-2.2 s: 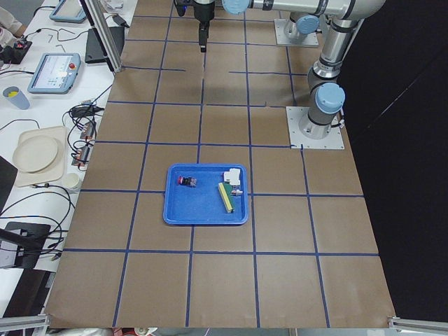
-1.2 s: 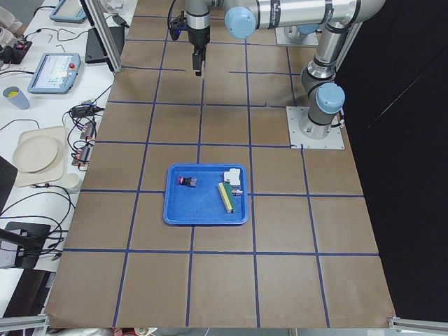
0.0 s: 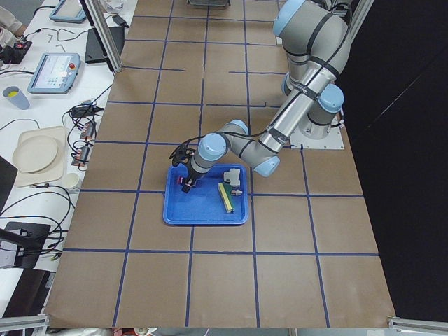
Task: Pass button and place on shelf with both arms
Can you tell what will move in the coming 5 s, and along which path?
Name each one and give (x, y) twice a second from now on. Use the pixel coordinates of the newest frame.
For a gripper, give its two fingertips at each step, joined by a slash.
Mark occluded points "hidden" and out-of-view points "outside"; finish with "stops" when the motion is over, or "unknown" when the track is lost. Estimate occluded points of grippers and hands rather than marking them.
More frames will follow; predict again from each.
red-capped black push button: (187, 181) (187, 181) (187, 181) (187, 181) (192, 144) (197, 104) (214, 66) (231, 38) (239, 24) stops
robot's left gripper: (185, 188)/(194, 172) (192, 188)/(200, 172) (193, 187)/(200, 174) (193, 185)/(197, 177) (192, 173)/(196, 167) (202, 113)/(208, 107) (217, 54)/(224, 52) (229, 36)/(237, 36) (234, 27)/(242, 27) stops
robot's right gripper: outside outside outside outside outside outside outside outside outside (211, 5)/(228, 3) (216, 10)/(234, 8)

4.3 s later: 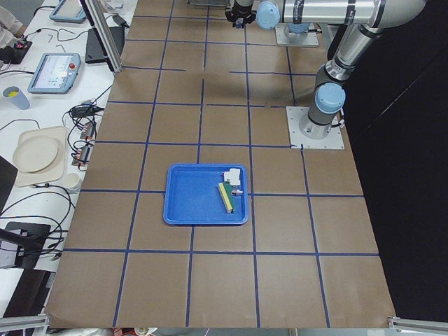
robot's right gripper: (207, 1)/outside (213, 8)/(231, 6) (221, 12)/(238, 9) (225, 13)/(243, 10) (223, 13)/(241, 10) (221, 12)/(239, 10) (219, 11)/(237, 10) (220, 17)/(238, 15) (221, 17)/(239, 15) (223, 17)/(239, 15) (228, 17)/(236, 16)

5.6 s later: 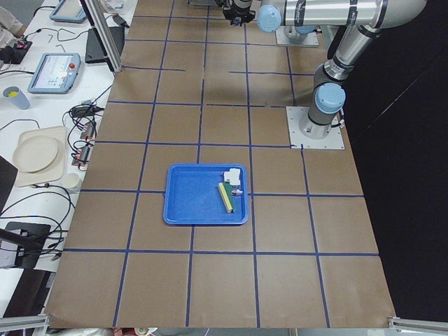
robot's left gripper: (232, 24)/(240, 26) (227, 22)/(245, 25) (218, 29)/(236, 30) (203, 55)/(220, 48) (196, 72)/(208, 60) (183, 58)/(191, 45) (196, 43)/(201, 32) (203, 52)/(205, 37) (210, 57)/(211, 42) stops
robot's right gripper: (228, 17)/(236, 16) (228, 16)/(236, 15) (224, 12)/(232, 11) outside outside outside outside outside outside outside outside

